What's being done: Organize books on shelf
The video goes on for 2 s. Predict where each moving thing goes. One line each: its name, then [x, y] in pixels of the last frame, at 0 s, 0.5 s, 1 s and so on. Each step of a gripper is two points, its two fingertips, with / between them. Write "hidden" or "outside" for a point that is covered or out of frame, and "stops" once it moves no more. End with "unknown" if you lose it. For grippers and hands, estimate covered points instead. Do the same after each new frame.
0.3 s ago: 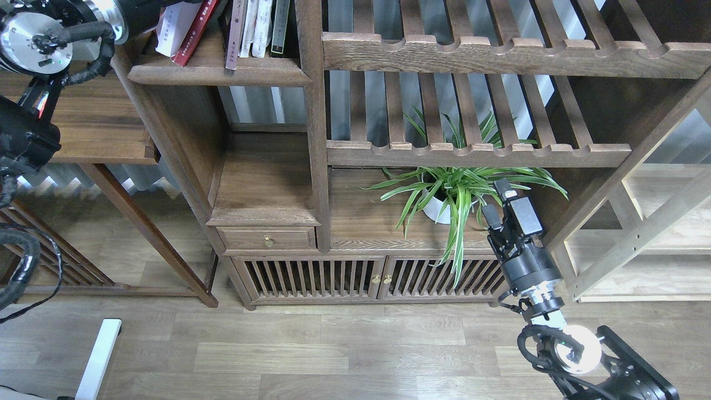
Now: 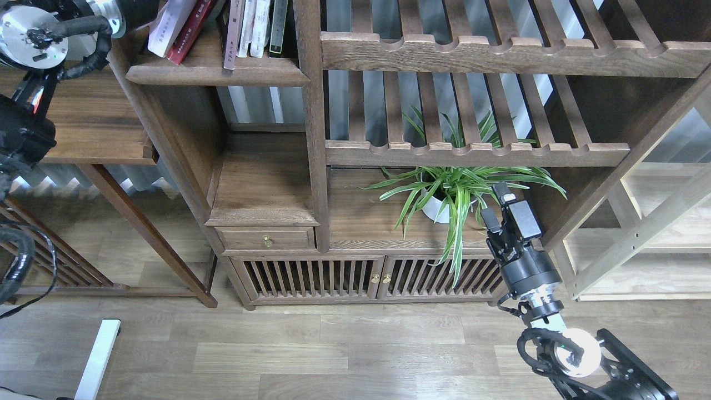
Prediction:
robot's left gripper: outside outside outside outside/[186, 19] [199, 51]/[231, 94]
robot's right gripper: [512, 193]/[466, 206] [511, 195]/[465, 208] [510, 196]/[464, 209] [499, 193]/[453, 207] [494, 182]/[447, 196]

